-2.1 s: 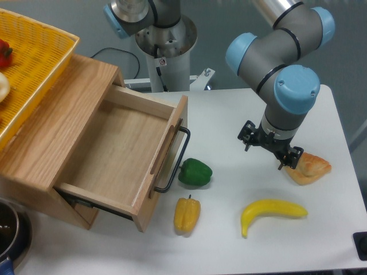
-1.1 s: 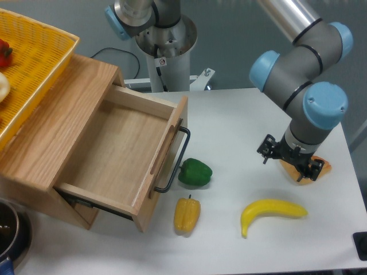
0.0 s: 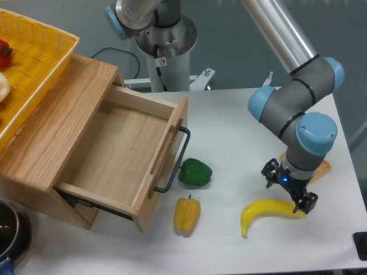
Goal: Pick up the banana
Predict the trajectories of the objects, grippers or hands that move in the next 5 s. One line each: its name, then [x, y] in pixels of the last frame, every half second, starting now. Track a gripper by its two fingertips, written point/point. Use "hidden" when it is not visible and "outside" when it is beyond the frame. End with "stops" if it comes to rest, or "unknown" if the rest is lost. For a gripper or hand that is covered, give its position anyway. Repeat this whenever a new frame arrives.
gripper: [296, 208]/[271, 186] [295, 218]/[277, 192] [297, 220]/[280, 194] [295, 219]/[280, 193] [294, 228]/[279, 201] [285, 227]/[271, 200] [275, 227]/[262, 200] [257, 233]/[242, 206] [248, 231]/[228, 207] [249, 232]/[226, 211] [277, 225]/[247, 209]

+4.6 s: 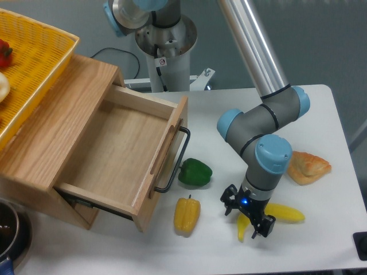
gripper: [253, 235]/[229, 214] [291, 214]/[259, 200] [309, 197]/[276, 188] [314, 190]/[282, 180] [297, 233]/[272, 211] [286, 241]/[267, 215] [292, 233]/[272, 207] [259, 227]/[240, 201] [272, 215]/[251, 191] [297, 216]/[274, 193] [293, 219]/[271, 196]

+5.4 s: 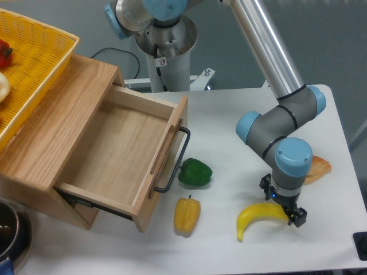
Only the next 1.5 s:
yellow banana: [267, 215] [267, 215] [271, 220] [267, 204]
gripper: [290, 222]/[269, 199] [286, 221]/[271, 202] [282, 213]/[278, 208] [277, 197]/[274, 194]

